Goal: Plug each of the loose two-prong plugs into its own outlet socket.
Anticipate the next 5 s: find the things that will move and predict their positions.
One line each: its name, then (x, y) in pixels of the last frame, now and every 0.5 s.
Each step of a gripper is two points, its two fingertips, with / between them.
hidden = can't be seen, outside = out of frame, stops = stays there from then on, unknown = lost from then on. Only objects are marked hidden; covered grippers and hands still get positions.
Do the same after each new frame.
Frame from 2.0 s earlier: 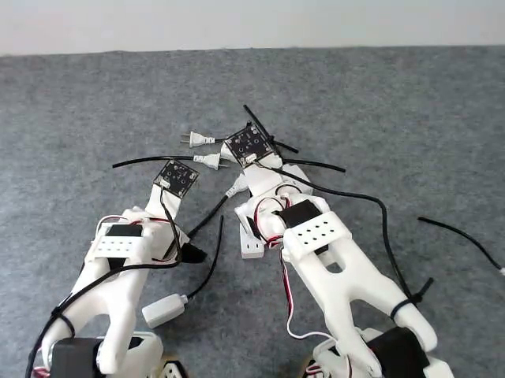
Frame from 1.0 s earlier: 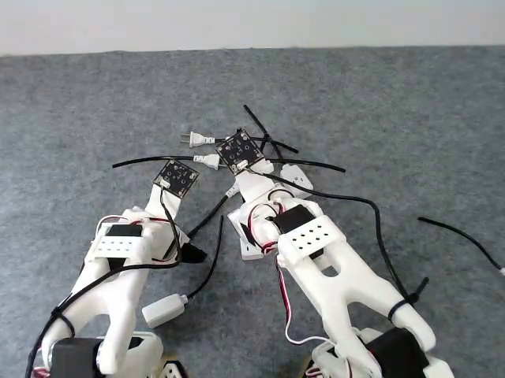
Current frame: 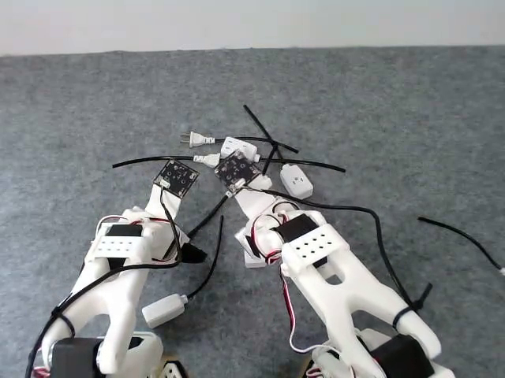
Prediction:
white outlet socket with black cord: (256, 228) (261, 232) (261, 235) (278, 224) hidden hidden hidden (491, 272) stops
white two-prong plug with black cord: hidden (254, 216) (258, 217) (276, 207) hidden hidden hidden (440, 253) stops
white outlet socket with black cord: (286, 167) (286, 167) (286, 167) (286, 167) (286, 167) (286, 167) (286, 167) (286, 167) (286, 167) (285, 167) (276, 172)
left gripper: (164, 247)/(207, 255) (164, 247)/(207, 255) (164, 247)/(207, 255) (164, 247)/(207, 255) (164, 241)/(209, 244) (163, 238)/(211, 237) (159, 238)/(206, 235) (126, 255)/(173, 244) (123, 256)/(171, 244) stops
right gripper: (249, 250)/(262, 244) (251, 255)/(264, 249) (254, 258)/(267, 252) (269, 250)/(282, 244) outside outside (493, 293)/(503, 299) (362, 217)/(386, 217) (310, 196)/(337, 189) (281, 187)/(309, 175) (274, 193)/(297, 181)

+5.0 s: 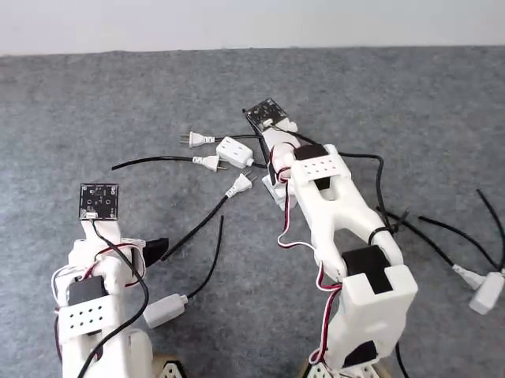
white outlet socket with black cord: (276, 172) (303, 189) (338, 240) (324, 243) (310, 245) (300, 248) (285, 253) (285, 254) (283, 254) (281, 251) (282, 243)
right gripper: (274, 193)/(297, 181) (307, 208)/(327, 195) (339, 261)/(360, 248) (334, 262)/(356, 249) (328, 262)/(351, 250) (312, 269)/(336, 256) (288, 281)/(310, 265) (288, 280)/(308, 264) (285, 280)/(306, 265) (282, 277)/(303, 262) (283, 267)/(305, 254)

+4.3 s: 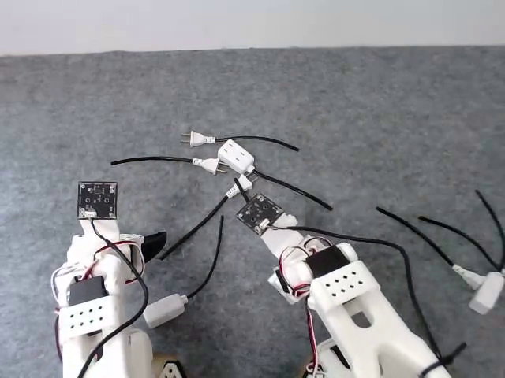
white outlet socket with black cord: (281, 254) (282, 246) (283, 238) (270, 231) (262, 239) (262, 243) (263, 246) stops
right gripper: (282, 281)/(303, 265) (282, 271)/(304, 257) (283, 261)/(305, 249) (268, 253)/(291, 244) (261, 264)/(285, 252) (254, 250)/(272, 234) (248, 230)/(258, 209) (240, 214)/(244, 191) (231, 204)/(231, 182) (233, 199)/(230, 179) (239, 198)/(234, 181)

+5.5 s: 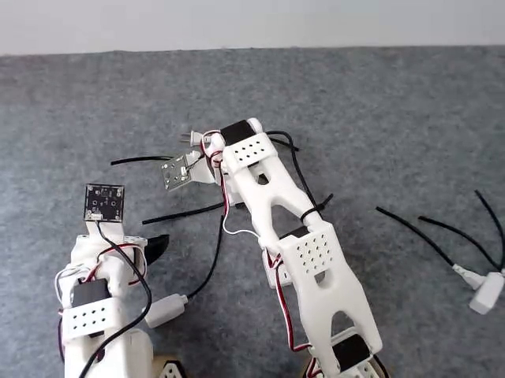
white two-prong plug with black cord: (215, 206) (204, 158) (209, 109) (227, 134) (246, 158) (247, 200) (230, 239) (228, 235) (235, 234) (243, 233) (271, 219)
white outlet socket with black cord: (181, 298) (181, 298) (181, 298) (181, 298) (181, 298) (182, 300) (184, 305) (184, 308) (184, 311) (185, 314) hidden
left gripper: (122, 254)/(170, 236) (122, 254)/(170, 236) (122, 254)/(169, 235) (135, 257)/(180, 248) (148, 260)/(191, 261) (166, 269)/(205, 281) (179, 281)/(214, 301) (180, 283)/(212, 305) (186, 286)/(215, 308) (191, 289)/(219, 310) (213, 283)/(244, 295)
right gripper: (240, 200)/(236, 188) (227, 176)/(235, 165) (221, 144)/(234, 138) (242, 172)/(256, 165) (262, 200)/(277, 192) (268, 240)/(281, 231) (252, 272)/(265, 261) (246, 267)/(258, 257) (246, 267)/(259, 257) (246, 266)/(260, 258) (271, 253)/(285, 246)

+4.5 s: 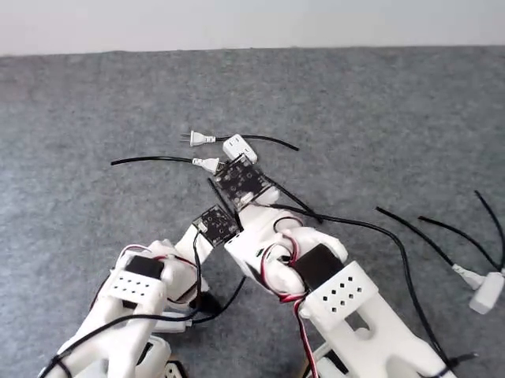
white two-prong plug with black cord: (243, 233) (271, 219) (299, 204) (322, 193) (322, 193) (322, 193) (322, 193) (322, 193) (326, 189) (332, 182) (332, 182)
left gripper: (191, 289)/(219, 310) (213, 283)/(244, 295) (235, 277)/(269, 280) (252, 271)/(288, 267) (251, 268)/(282, 258) (254, 272)/(316, 260) (257, 270)/(286, 261) (249, 270)/(274, 270) (244, 270)/(269, 275) (246, 271)/(271, 274) (246, 250)/(273, 251)
right gripper: (246, 266)/(260, 258) (271, 253)/(285, 246) (296, 240)/(311, 235) (316, 229)/(331, 226) (316, 229)/(331, 226) (316, 229)/(331, 226) (316, 229)/(331, 226) (316, 229)/(331, 226) (318, 225)/(334, 222) (323, 217)/(338, 216) (322, 218)/(337, 216)

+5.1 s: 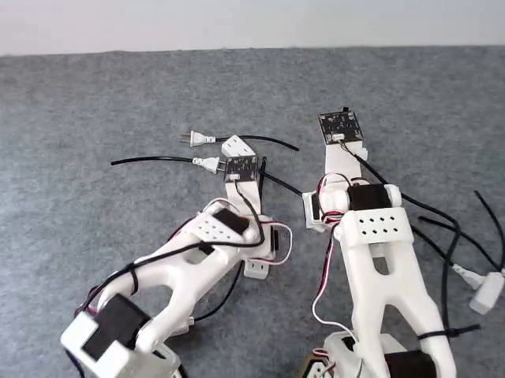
white outlet socket with black cord: (258, 240) (256, 236) (253, 231) stops
white two-prong plug with black cord: (331, 183) (321, 190) (311, 197) (304, 202) (301, 204) (299, 206) (298, 206) (297, 206) (297, 206) (294, 206) (277, 205)
left gripper: (246, 244)/(273, 245) (236, 242)/(271, 237) (226, 239)/(268, 229) (213, 238)/(260, 224) (197, 239)/(244, 223) (181, 240)/(227, 223) (178, 240)/(224, 223) (178, 240)/(224, 223) (178, 240)/(224, 223) (179, 241)/(224, 225) (183, 243)/(221, 234)
right gripper: (322, 218)/(337, 217) (313, 225)/(327, 223) (304, 232)/(318, 229) (298, 236)/(312, 233) (298, 235)/(312, 232) (298, 234)/(312, 231) (298, 234)/(312, 231) (297, 234)/(311, 231) (298, 234)/(311, 231) (295, 233)/(309, 230) (282, 234)/(295, 230)

